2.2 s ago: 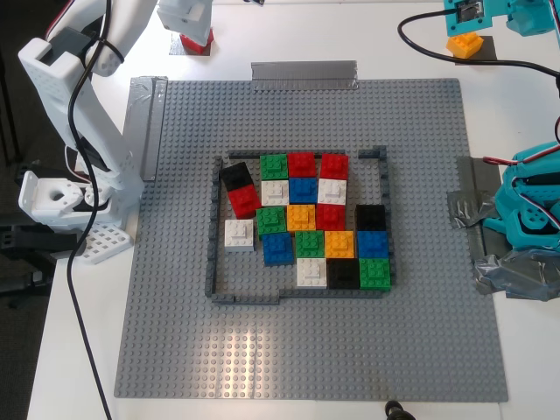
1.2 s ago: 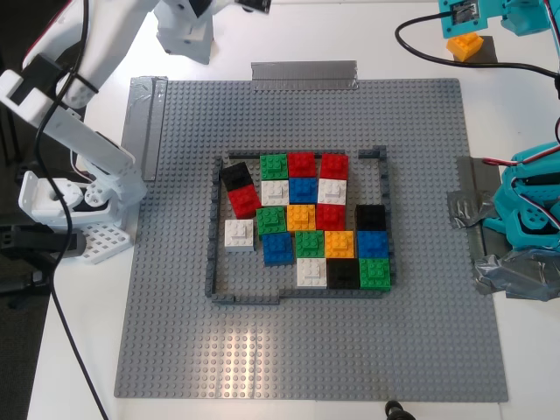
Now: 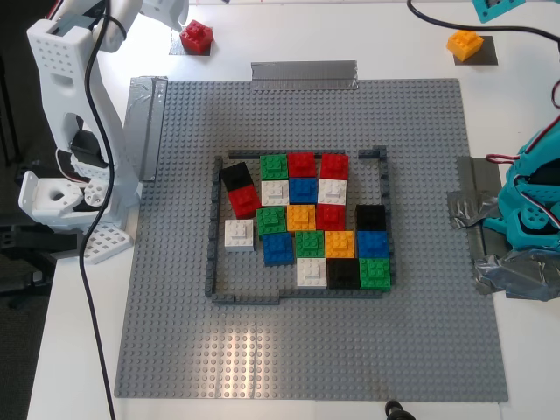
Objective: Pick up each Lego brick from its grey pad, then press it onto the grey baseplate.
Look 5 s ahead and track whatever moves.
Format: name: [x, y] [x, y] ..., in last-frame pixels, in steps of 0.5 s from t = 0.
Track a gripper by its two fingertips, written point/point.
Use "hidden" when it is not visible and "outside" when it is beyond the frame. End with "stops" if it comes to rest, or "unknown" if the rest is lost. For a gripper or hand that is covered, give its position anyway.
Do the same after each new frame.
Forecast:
red Lego brick: [196, 38] [196, 38] [196, 38] [196, 38] [197, 38] [198, 38] [198, 38] [199, 37] [200, 22] [205, 53] [213, 121]
robot's left gripper: outside [517, 7]/outside [491, 25]/[478, 14] [484, 38]/[471, 28] [468, 42]/[456, 32] [468, 38]/[455, 28] [473, 35]/[459, 23] [471, 45]/[457, 34] [471, 46]/[460, 37] [472, 44]/[467, 40] [483, 27]/[477, 22]
robot's right gripper: [180, 32]/[183, 29] [187, 35]/[195, 22] [188, 34]/[197, 18] [190, 38]/[199, 22] [195, 39]/[204, 24] [194, 39]/[204, 24] [193, 37]/[201, 25] [193, 38]/[196, 32] [200, 19]/[204, 12] [199, 6]/outside [213, 81]/[220, 74]

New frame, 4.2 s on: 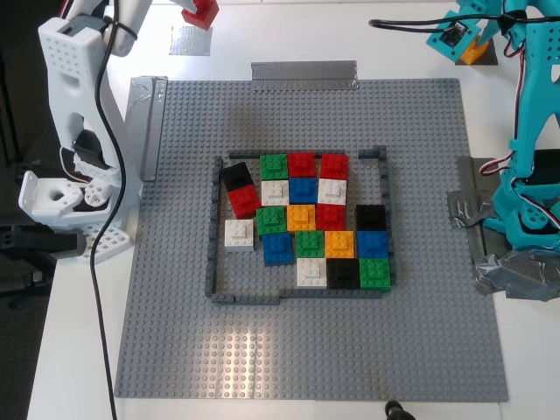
red Lego brick: [200, 12] [208, 80] [216, 148] [224, 216] [256, 284] [270, 305] [279, 285] [276, 278] [280, 276] [279, 271] [281, 269]
orange Lego brick: [470, 46] hidden hidden hidden [410, 94] hidden hidden [379, 151] [387, 152] [383, 154] [378, 154]
robot's left gripper: [471, 45]/[461, 38] [474, 49]/[469, 45] [488, 25]/[482, 20] [458, 49]/[451, 44] [421, 101]/[414, 96] [404, 144]/[396, 140] [391, 157]/[383, 154] [386, 152]/[377, 150] [391, 150]/[383, 149] [385, 150]/[377, 150] [381, 153]/[373, 152]
robot's right gripper: [196, 12]/[201, 5] [207, 28]/[212, 20] [210, 113]/[219, 108] [209, 208]/[219, 205] [242, 278]/[252, 276] [258, 299]/[268, 299] [266, 280]/[276, 279] [264, 272]/[273, 271] [267, 271]/[277, 270] [267, 263]/[277, 262] [267, 260]/[276, 259]

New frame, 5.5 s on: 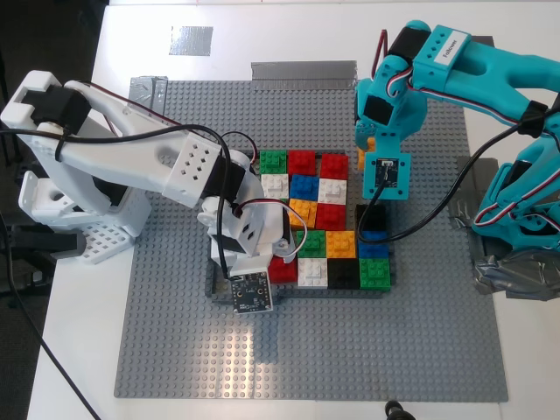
orange Lego brick: [374, 154] [370, 158] [367, 162] stops
robot's left gripper: [375, 153]/[367, 152] [373, 156]/[365, 155] [368, 158]/[360, 157] [369, 161]/[361, 161] [369, 162]/[361, 161] [369, 162]/[361, 161] [371, 166]/[363, 166] [368, 163]/[360, 162] [369, 160]/[361, 159] [369, 159]/[359, 158] [376, 153]/[354, 151]
robot's right gripper: [271, 263]/[280, 262] [270, 264]/[295, 263] [272, 256]/[294, 254] [253, 199]/[253, 199] [217, 115]/[217, 114] [200, 68]/[201, 67] [205, 38]/[205, 38] [201, 21]/[201, 20] [186, 13]/[186, 13] stops

